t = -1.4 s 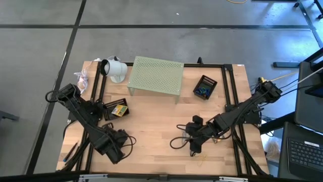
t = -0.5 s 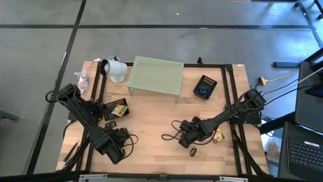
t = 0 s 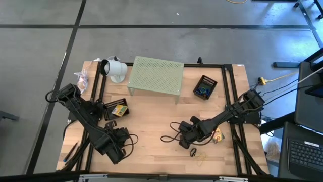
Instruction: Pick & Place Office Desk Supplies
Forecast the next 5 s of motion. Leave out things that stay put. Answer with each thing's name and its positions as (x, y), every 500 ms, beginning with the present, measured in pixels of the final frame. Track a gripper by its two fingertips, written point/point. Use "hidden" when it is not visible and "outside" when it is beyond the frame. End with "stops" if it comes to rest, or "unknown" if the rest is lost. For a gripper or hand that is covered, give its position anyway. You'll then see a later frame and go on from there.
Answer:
robot's left gripper: (121, 135)/(123, 139) (127, 130)/(128, 134) (142, 128)/(143, 132) (155, 130)/(156, 134) (164, 130)/(164, 134) (169, 130)/(169, 135) (168, 130)/(168, 130) (159, 131)/(159, 131) (125, 136)/(125, 136) (112, 136)/(112, 138) (116, 133)/(117, 136)
robot's right gripper: (184, 132)/(185, 131) (183, 130)/(183, 130) (165, 122)/(165, 122) (162, 126)/(162, 126) (162, 127)/(162, 127) (162, 127)/(162, 127) (162, 128)/(162, 127) (172, 130)/(172, 121) (181, 139)/(181, 132) (180, 138)/(180, 131) (190, 146)/(190, 139)

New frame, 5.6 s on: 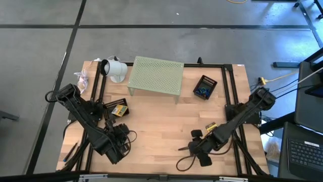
robot's left gripper: (124, 130)/(126, 133) (126, 129)/(127, 132) (126, 130)/(128, 133) (132, 125)/(133, 128) (149, 133)/(150, 141) (155, 128)/(156, 136) (155, 131)/(155, 133) (155, 132)/(155, 132) (153, 131)/(153, 131) (139, 137)/(139, 137) (109, 132)/(109, 133)
robot's right gripper: (195, 155)/(193, 148) (191, 153)/(189, 146) (192, 153)/(189, 147) (187, 148)/(187, 148) (164, 134)/(164, 133) (153, 128)/(153, 128) (153, 129)/(153, 129) (153, 130)/(153, 128) (159, 135)/(158, 128) (172, 139)/(171, 132) (174, 141)/(173, 134)

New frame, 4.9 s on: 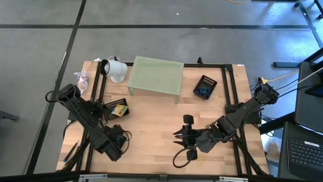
yellow rubber band: (201, 159) (201, 159) (201, 159) (201, 159) (201, 159) (201, 159) hidden hidden hidden (166, 135) (158, 130)
robot's left gripper: (110, 134)/(110, 134) (109, 134)/(110, 136) (110, 136)/(112, 139) (111, 137)/(113, 143) (129, 130)/(132, 135) (136, 123)/(139, 127) (137, 123)/(140, 127) (137, 123)/(140, 127) (138, 122)/(140, 127) (142, 122)/(144, 127) (149, 127)/(152, 136)
robot's right gripper: (174, 141)/(173, 134) (174, 141)/(174, 134) (178, 139)/(178, 132) (178, 139)/(178, 132) (186, 148)/(185, 142) (195, 159)/(193, 153) (196, 157)/(195, 152) (192, 152)/(192, 152) (180, 148)/(180, 148) (167, 132)/(167, 132) (158, 128)/(158, 128)

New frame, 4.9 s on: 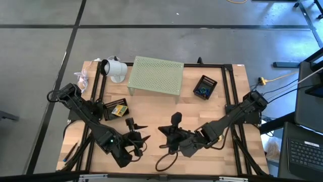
yellow rubber band: (158, 129) (157, 130) (157, 130) (157, 125) hidden hidden (111, 134) (112, 139) (112, 139) hidden hidden
robot's left gripper: (148, 127)/(150, 135) (155, 122)/(159, 132) (159, 128)/(159, 129) (158, 123)/(158, 123) (151, 127)/(151, 127) (125, 128)/(125, 128) (108, 132)/(108, 132) (106, 135)/(107, 136) (107, 135)/(108, 138) (129, 126)/(130, 128) (152, 135)/(153, 137)
robot's right gripper: (159, 127)/(159, 127) (158, 129)/(158, 129) (158, 129)/(158, 129) (158, 130)/(158, 130) (173, 128)/(173, 127) (178, 133)/(177, 133) (177, 133)/(177, 133) (177, 133)/(177, 133) (177, 133)/(177, 133) (189, 125)/(189, 124) (201, 111)/(202, 110)

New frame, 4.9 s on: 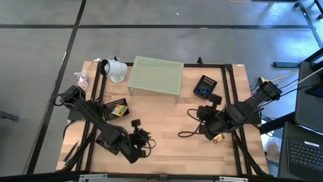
yellow stationery packet: (215, 133) (215, 133) (215, 133) (215, 133) (214, 135) (214, 136) (214, 136) (214, 136) (213, 136) (212, 136) (208, 135)
robot's right gripper: (201, 111)/(201, 111) (211, 111)/(211, 110) (214, 125)/(218, 122) (214, 123)/(218, 118) (213, 126)/(216, 120) (204, 127)/(207, 122) (208, 132)/(211, 128) (209, 136)/(214, 129) (203, 136)/(208, 130) (202, 135)/(207, 129) (194, 139)/(197, 131)

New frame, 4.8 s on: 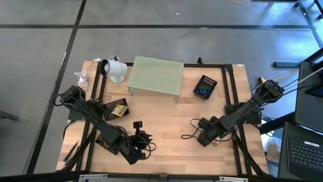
yellow stationery packet: (209, 135) (207, 134) (204, 133) (200, 131) (195, 128) (192, 126) (192, 126) (191, 126) (189, 123) stops
robot's left gripper: (152, 136)/(152, 139) (152, 136)/(152, 139) (160, 130)/(161, 134) (171, 127)/(172, 133) (172, 122)/(174, 128) (178, 118)/(181, 123) (178, 121)/(180, 125) (178, 122)/(180, 126) (178, 119)/(181, 124) stops
robot's right gripper: (200, 135)/(205, 129) (187, 148)/(187, 139) (211, 152)/(213, 146) (209, 143)/(212, 139) (200, 138)/(202, 134) (199, 136)/(201, 131) (204, 135)/(206, 130) (201, 131)/(203, 126) (196, 128)/(197, 123) (193, 127)/(195, 122) (191, 127)/(193, 122)

